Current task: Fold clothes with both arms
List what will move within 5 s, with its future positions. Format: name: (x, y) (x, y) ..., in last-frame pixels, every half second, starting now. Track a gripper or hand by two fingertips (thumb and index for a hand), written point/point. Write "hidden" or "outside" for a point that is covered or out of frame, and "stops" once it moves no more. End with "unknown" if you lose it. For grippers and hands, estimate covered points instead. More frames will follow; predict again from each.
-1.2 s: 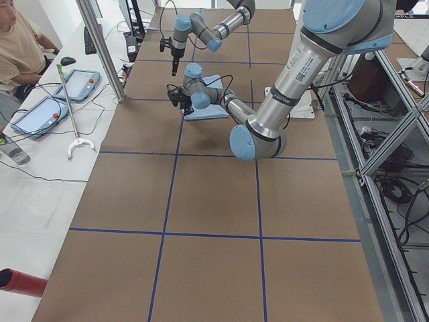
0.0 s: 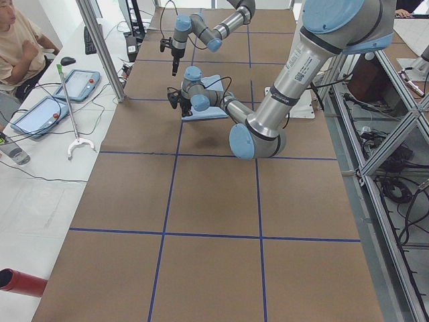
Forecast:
human hand on the left: (25, 46)/(27, 40) (15, 30)/(16, 23) (5, 15)/(6, 7) (7, 17)/(9, 10) (8, 20)/(12, 12) outside outside outside outside outside outside
robot's left gripper: (184, 116)/(184, 116) (179, 122)/(179, 122) (176, 121)/(175, 116) (171, 128)/(174, 114) (160, 154)/(171, 140) (167, 194)/(179, 175) (195, 222)/(203, 199) (215, 226)/(219, 202) (216, 223)/(220, 199) (214, 221)/(219, 197) (213, 219)/(219, 195)
robot's right gripper: (174, 76)/(176, 67) (174, 76)/(176, 67) (174, 75)/(176, 66) (171, 53)/(171, 45) (176, 21)/(174, 14) (196, 7)/(193, 1) (218, 6)/(216, 1) (223, 7)/(222, 2) stops

